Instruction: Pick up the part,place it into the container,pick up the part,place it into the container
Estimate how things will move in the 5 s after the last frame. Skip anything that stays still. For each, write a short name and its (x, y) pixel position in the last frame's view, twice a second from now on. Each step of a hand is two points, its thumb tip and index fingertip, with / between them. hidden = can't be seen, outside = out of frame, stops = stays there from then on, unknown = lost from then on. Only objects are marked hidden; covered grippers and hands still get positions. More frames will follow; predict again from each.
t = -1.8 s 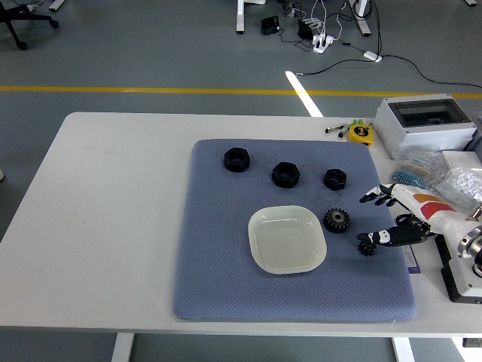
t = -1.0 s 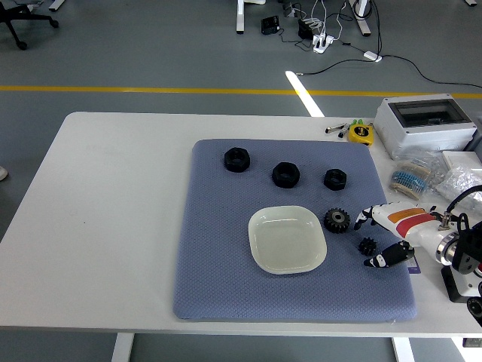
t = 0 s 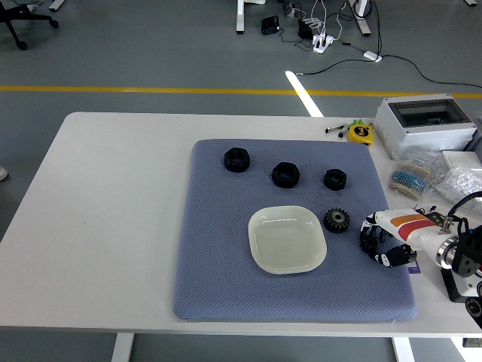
small black gear: (368, 246) (357, 235) (337, 222) (293, 227) (298, 266) (303, 265) stops
large black gear: (337, 220) (337, 220) (337, 220) (337, 220) (337, 220) (337, 220) (337, 220) (337, 220) (338, 221) (338, 219) (341, 207)
white and black robot hand: (371, 255)/(362, 243) (359, 244)/(349, 230) (340, 234)/(328, 218) (295, 238)/(285, 222) (297, 250)/(271, 186) (327, 227)/(304, 177) (335, 232)/(316, 191) (334, 235)/(320, 200) (334, 236)/(325, 210) (334, 234)/(329, 213) (335, 221)/(331, 199)

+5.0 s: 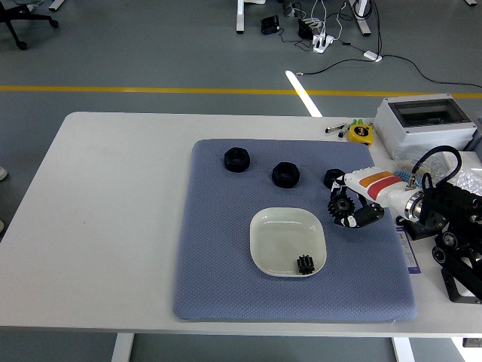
small black gear: (306, 265) (306, 265) (302, 260) (293, 257) (288, 258) stops
large black gear: (341, 207) (302, 211) (278, 221) (271, 230) stops
white and black robot hand: (335, 221)/(331, 199) (298, 227)/(291, 204) (277, 237)/(266, 210) (275, 243)/(258, 203) (295, 216)/(282, 165) (343, 173)/(348, 132) (396, 155)/(405, 137) (439, 149)/(429, 157) (441, 153)/(431, 160) (436, 155)/(425, 160) (440, 159)/(424, 155)

